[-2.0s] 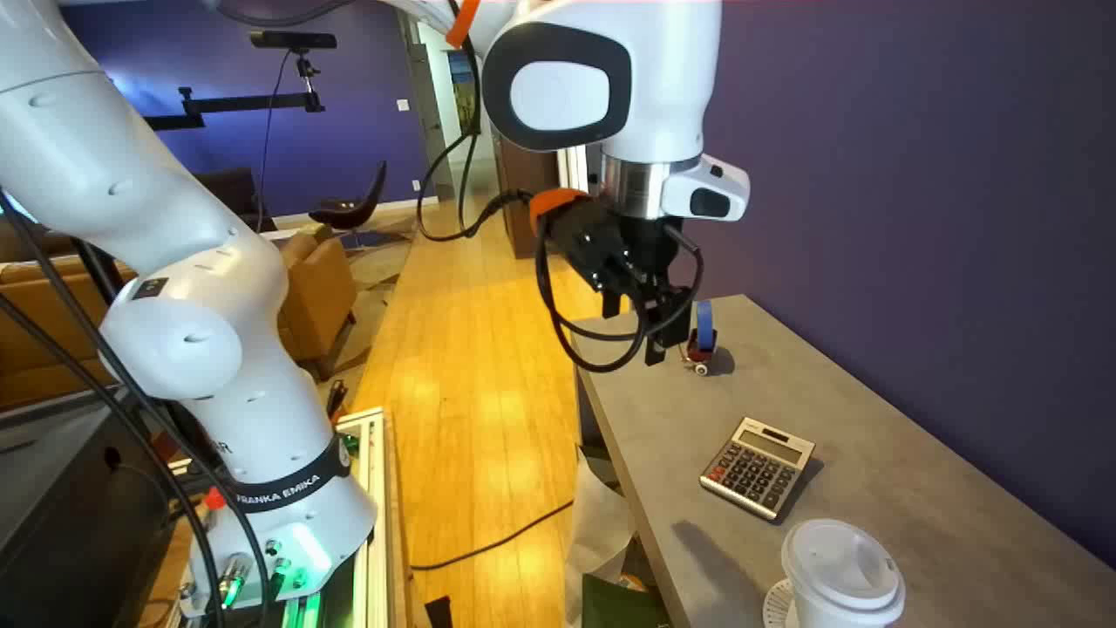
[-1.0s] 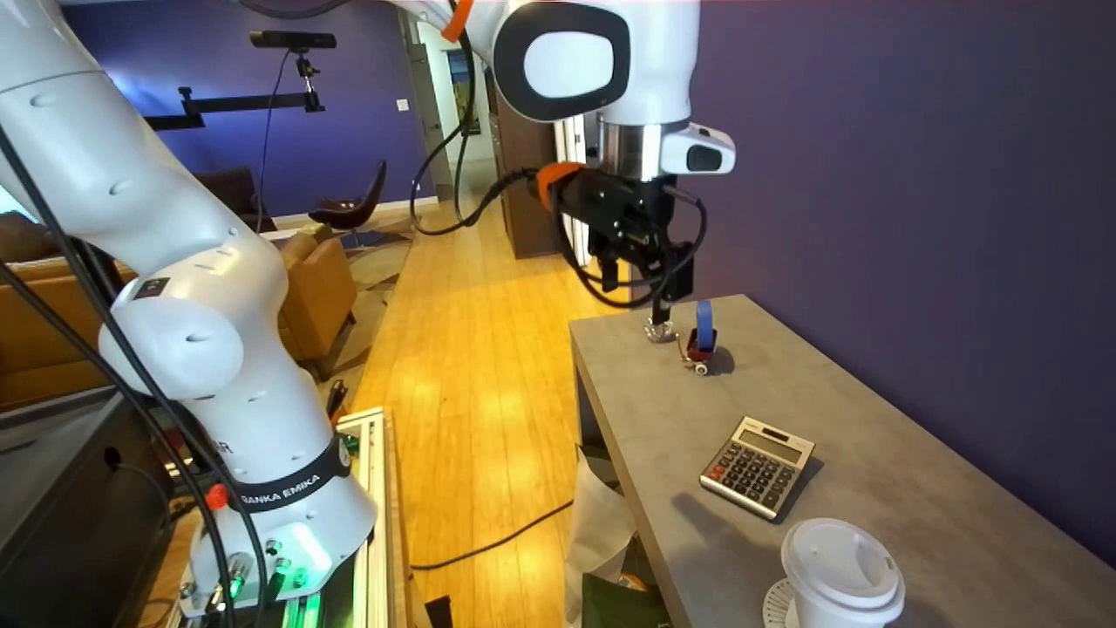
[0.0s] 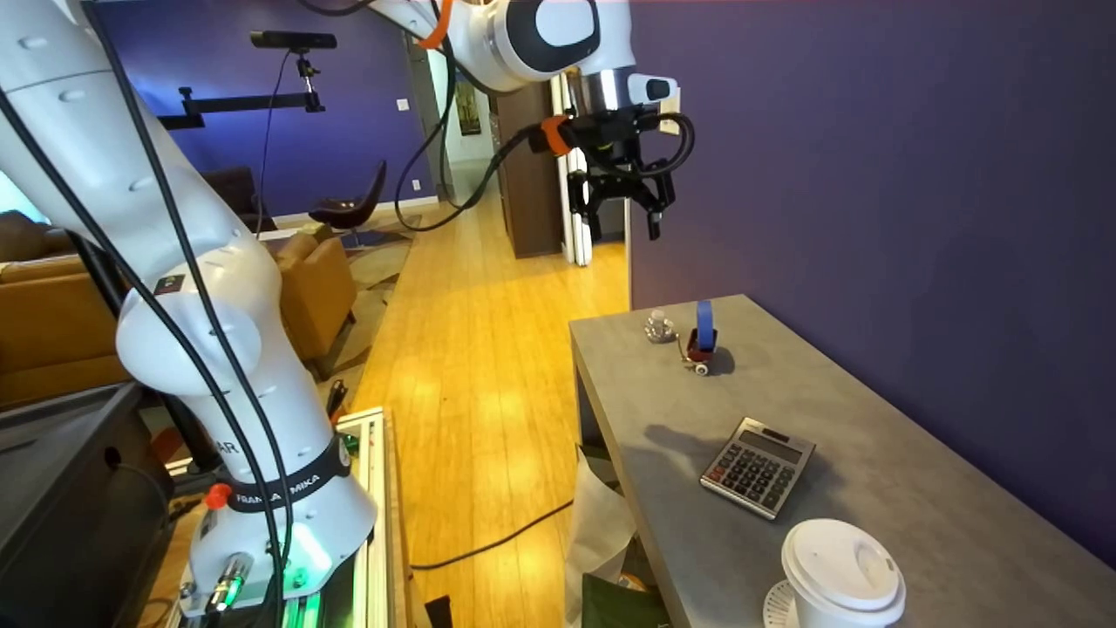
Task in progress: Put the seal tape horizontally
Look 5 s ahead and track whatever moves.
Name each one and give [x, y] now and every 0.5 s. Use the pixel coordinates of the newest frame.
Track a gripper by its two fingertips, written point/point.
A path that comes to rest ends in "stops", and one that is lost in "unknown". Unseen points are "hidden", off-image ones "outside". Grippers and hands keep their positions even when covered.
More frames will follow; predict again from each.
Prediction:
gripper: [655, 238]/[602, 241] [655, 245]/[603, 252] [653, 277]/[605, 286] [667, 305]/[621, 317] [673, 305]/[627, 318] [689, 309]/[644, 321] [688, 325]/[658, 332] [682, 337]/[674, 339] stops

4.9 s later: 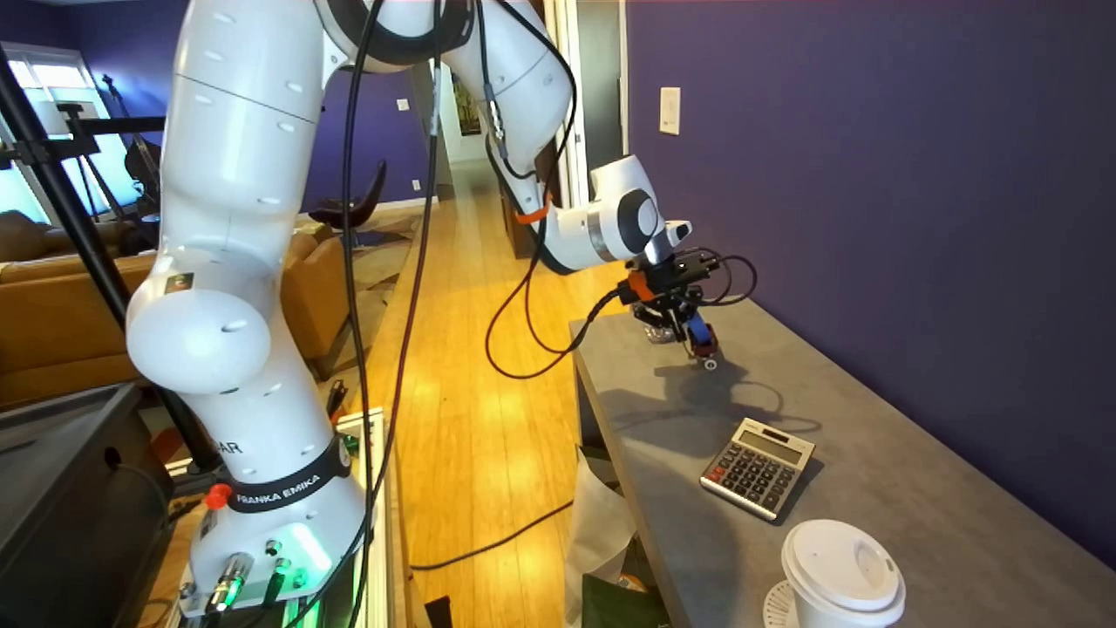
tape dispenser with blue tape roll: [697, 337] [699, 337] [694, 335] [689, 334] [682, 334] [674, 337] stops
gripper: [683, 338]/[681, 339] [684, 340]/[682, 341] [678, 340]/[677, 340] [675, 341]/[673, 341] [671, 342]/[669, 343] [664, 347]/[662, 347] [655, 352]/[654, 352] [665, 358]/[663, 359] [672, 359]/[664, 361] [682, 352]/[653, 363] [688, 346]/[649, 361]

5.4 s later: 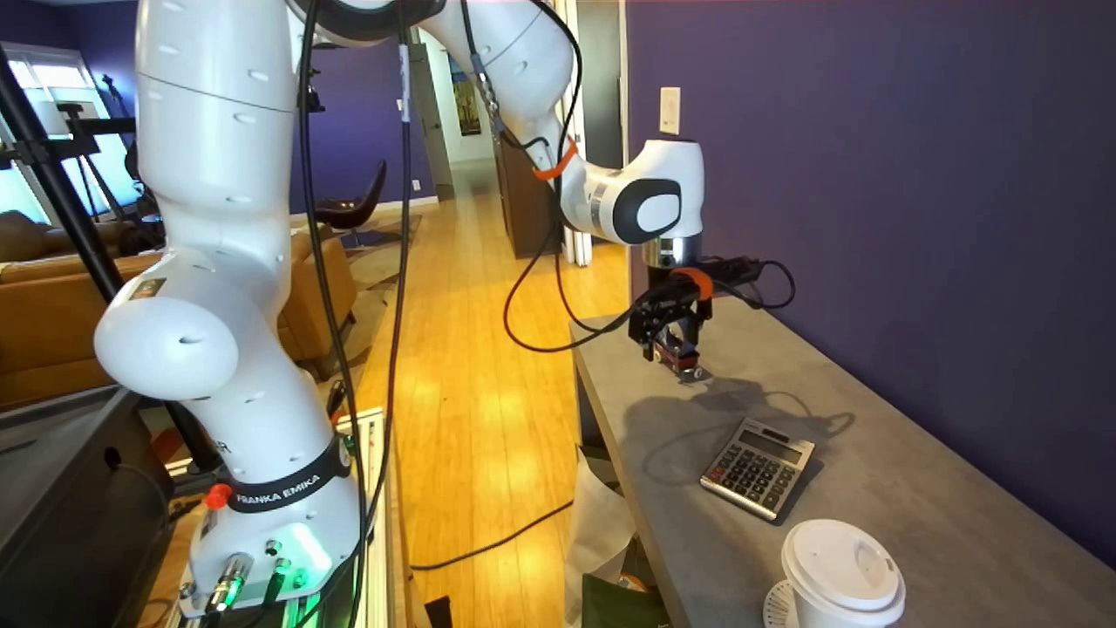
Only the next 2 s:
gripper: [692, 345]/[651, 359] [696, 316]/[650, 329] [668, 265]/[622, 276] [637, 239]/[593, 248] [631, 235]/[588, 245]

